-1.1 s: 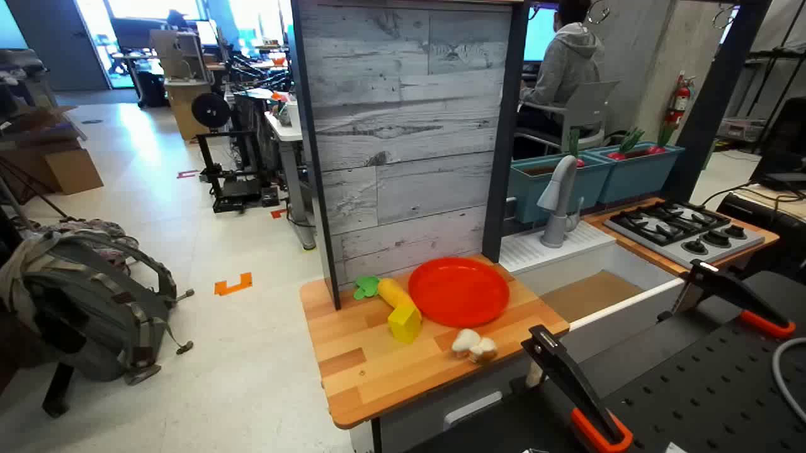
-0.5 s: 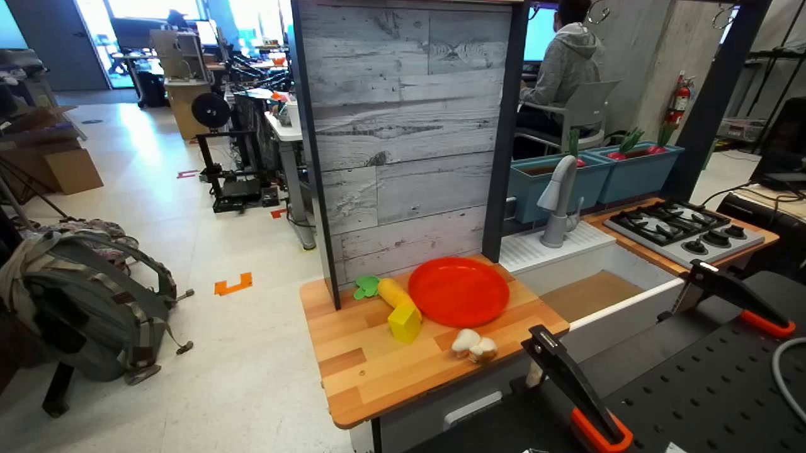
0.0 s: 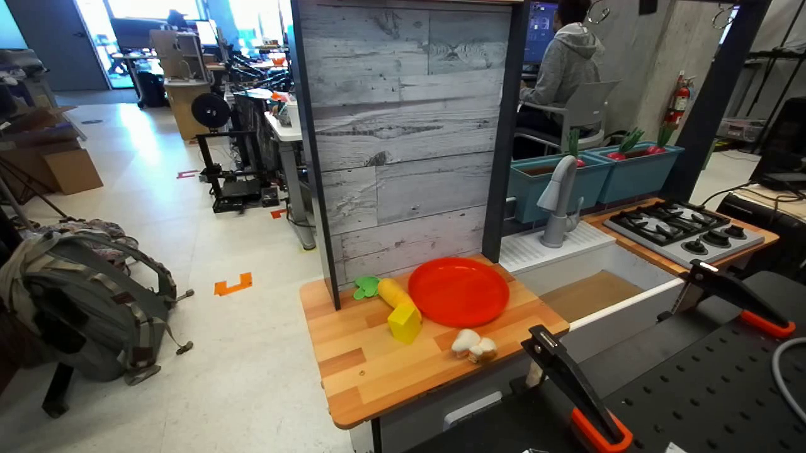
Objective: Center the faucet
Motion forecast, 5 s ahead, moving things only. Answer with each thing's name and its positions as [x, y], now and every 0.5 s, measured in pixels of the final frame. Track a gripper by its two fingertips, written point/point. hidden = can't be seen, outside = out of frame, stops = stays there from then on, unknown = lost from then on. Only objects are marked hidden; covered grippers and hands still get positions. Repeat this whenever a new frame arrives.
gripper: outside/[655, 11] [728, 66]/[648, 67] [724, 124]/[656, 111] [712, 140]/[647, 126] [713, 140]/[647, 126] [712, 142]/[646, 128] [668, 166]/[608, 150] [610, 167]/[560, 150] [595, 175]/[552, 159] [574, 188]/[555, 181] [565, 186]/[561, 185]

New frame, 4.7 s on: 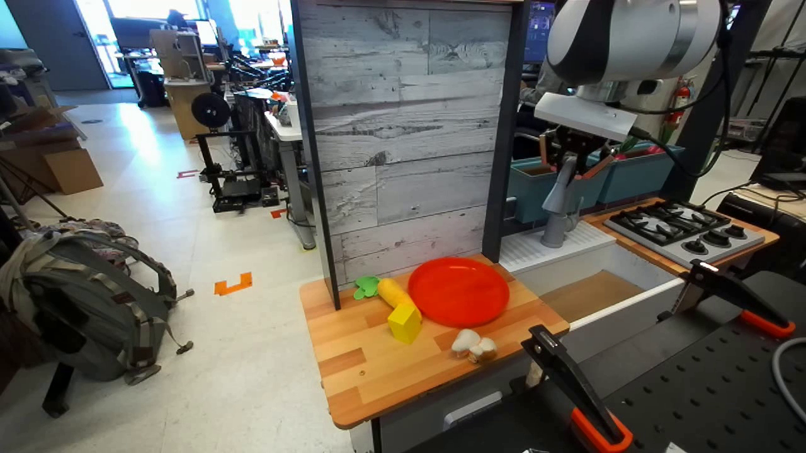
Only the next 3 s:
gray toy faucet: [559, 199] [561, 199] [568, 201] stops
gripper: [566, 186]/[558, 184] [566, 187]/[562, 186] [578, 187]/[573, 186] [587, 188]/[583, 187] [597, 187]/[585, 188] [621, 180]/[586, 184] [643, 170]/[600, 175]

